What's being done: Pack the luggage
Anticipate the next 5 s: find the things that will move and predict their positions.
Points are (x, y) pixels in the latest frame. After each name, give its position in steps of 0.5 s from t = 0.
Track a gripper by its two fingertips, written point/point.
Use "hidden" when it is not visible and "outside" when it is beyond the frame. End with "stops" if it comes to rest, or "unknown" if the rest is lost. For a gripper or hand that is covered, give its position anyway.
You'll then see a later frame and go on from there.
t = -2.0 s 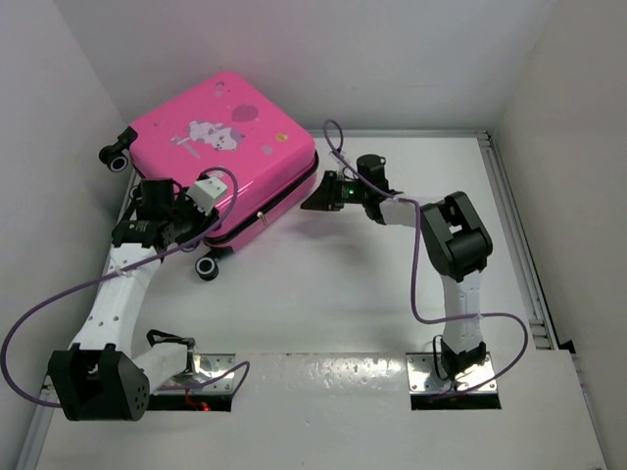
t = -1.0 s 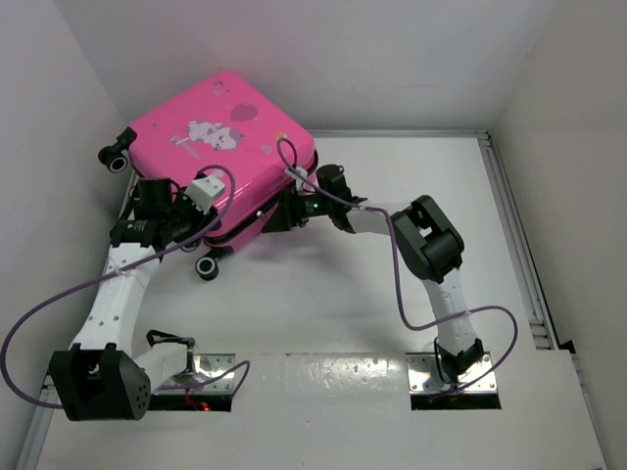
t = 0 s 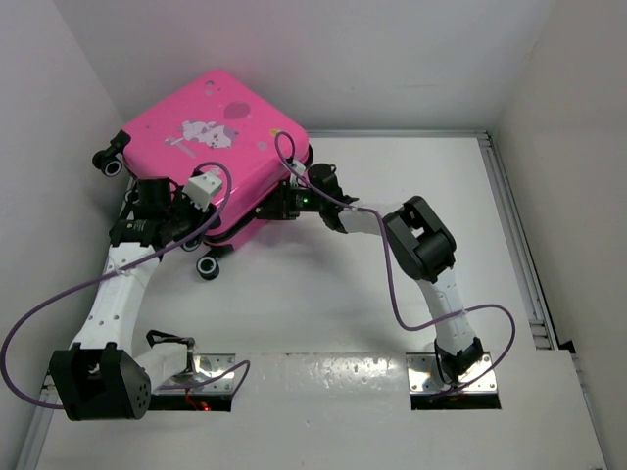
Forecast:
robot's left gripper: (194, 219)/(206, 227) (193, 223)/(212, 237) (193, 220)/(206, 229) (206, 223)/(216, 226) (210, 228)/(220, 232) (206, 237)/(232, 250) (216, 242)/(231, 247) (218, 228)/(231, 230) (216, 237)/(227, 242) (205, 241)/(216, 249) (184, 234)/(194, 243)
robot's right gripper: (259, 215)/(260, 215) (259, 215)/(259, 215) (263, 216)/(263, 216) (269, 214)/(269, 214) (271, 216)/(271, 216) (274, 216)/(274, 216) (275, 216)/(275, 216) (280, 209)/(280, 209) (285, 215)/(285, 215) (315, 192)/(315, 192) (333, 169)/(333, 169)

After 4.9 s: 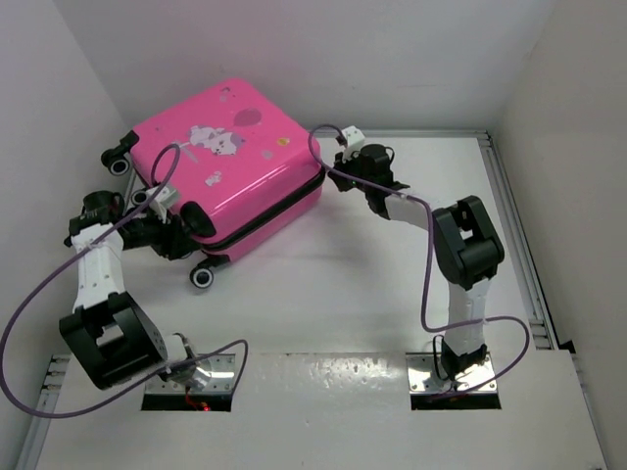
pink wheeled suitcase: (223, 169) (220, 159) (216, 159) (216, 159) (216, 159) (230, 157) (248, 155) (247, 159) (237, 152) (233, 149) (232, 148)
robot's left gripper: (187, 235)/(197, 244) (170, 216)/(183, 227) (147, 214)/(172, 221) (89, 186)/(125, 176) (107, 179)/(138, 167) (114, 146)/(146, 145) (147, 120)/(176, 132) (189, 99)/(213, 122) (211, 121)/(231, 146) (234, 130)/(251, 157) (293, 159)/(296, 185)
robot's right gripper: (335, 171)/(335, 171) (326, 159)/(326, 159) (309, 142)/(309, 142) (301, 132)/(301, 132) (300, 136)/(300, 136) (305, 151)/(305, 151) (323, 175)/(323, 175) (315, 194)/(315, 194) (310, 172)/(310, 172) stops

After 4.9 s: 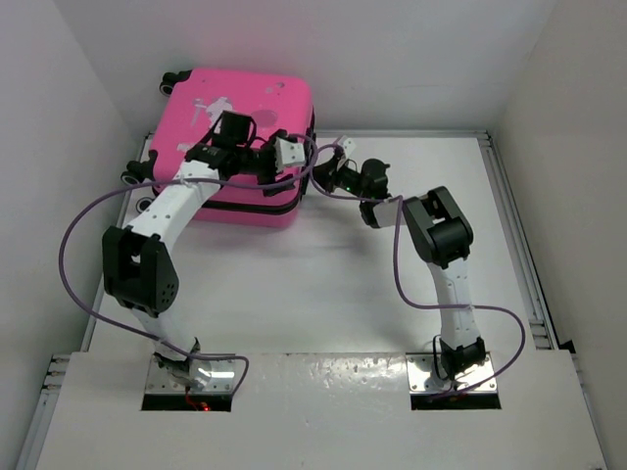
pink wheeled suitcase: (233, 149) (230, 147) (226, 146) (223, 144) (222, 144) (222, 144) (222, 144) (226, 154) (228, 171) (228, 176) (228, 176)
robot's left gripper: (291, 158)/(294, 186) (295, 157)/(297, 178) (294, 158)/(295, 174) (275, 137)/(288, 165) (261, 133)/(281, 155) (253, 130)/(275, 151) (249, 130)/(272, 151) (245, 147)/(269, 170) (236, 183)/(259, 212) (222, 192)/(250, 219) (216, 203)/(247, 224)
robot's right gripper: (307, 169)/(307, 169) (303, 159)/(303, 159) (305, 131)/(305, 131) (313, 144)/(326, 140) (322, 123)/(329, 127) (305, 148)/(313, 154) (303, 151)/(305, 153) (307, 169)/(308, 171) (284, 237)/(292, 244) (332, 255)/(349, 250) (299, 231)/(304, 229)

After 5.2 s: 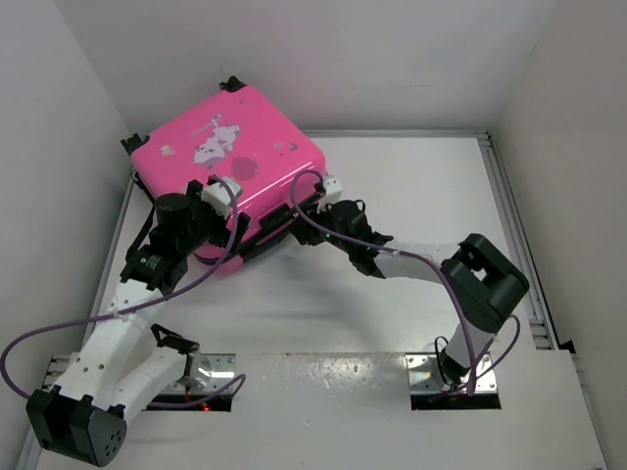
pink wheeled suitcase: (228, 176) (228, 176) (228, 176) (226, 176) (226, 176) (225, 175) (224, 174) (220, 171) stops
robot's left gripper: (215, 202)/(246, 224) (214, 201)/(245, 222) (214, 201)/(245, 222) (255, 227)/(269, 256) (244, 225)/(266, 253) (237, 217)/(260, 234) (228, 211)/(251, 224) (217, 204)/(243, 216) (221, 205)/(246, 219) (253, 238)/(269, 259) (247, 227)/(269, 249)
robot's right gripper: (290, 225)/(298, 223) (288, 224)/(293, 222) (292, 217)/(292, 217) (309, 204)/(309, 204) (298, 227)/(320, 213) (300, 231)/(315, 220) (288, 220)/(295, 214) (282, 209)/(292, 203) (287, 204)/(287, 204) (291, 195)/(291, 195) (295, 212)/(302, 207)

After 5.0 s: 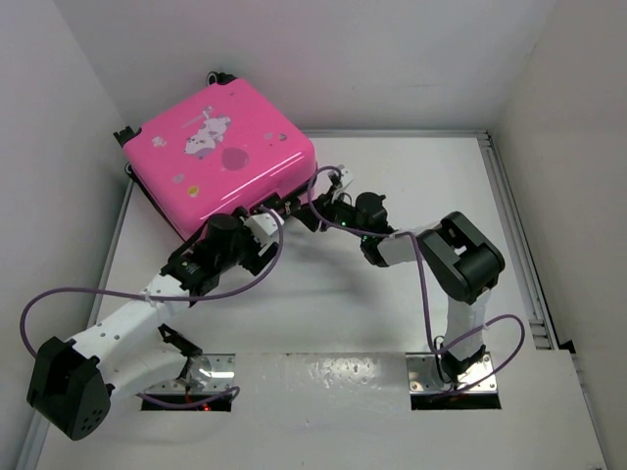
pink wheeled suitcase: (218, 168) (218, 168) (217, 167) (217, 166) (218, 167) (219, 167) (220, 166) (217, 168) (213, 167) (208, 163) (203, 159)
robot's left gripper: (248, 227)/(269, 250) (236, 223)/(264, 241) (232, 220)/(260, 237) (232, 220)/(259, 238) (246, 226)/(267, 246) (258, 227)/(274, 243) (270, 226)/(271, 227) (256, 236)/(258, 238) (249, 235)/(251, 238) (252, 226)/(254, 229) (254, 217)/(256, 219)
robot's right gripper: (295, 211)/(301, 206) (283, 218)/(295, 210) (279, 206)/(288, 201) (287, 204)/(287, 204) (292, 206)/(292, 206) (292, 206)/(292, 206) (298, 203)/(298, 203) (305, 200)/(305, 200) (318, 190)/(318, 190) (315, 158)/(315, 158) (300, 141)/(300, 141)

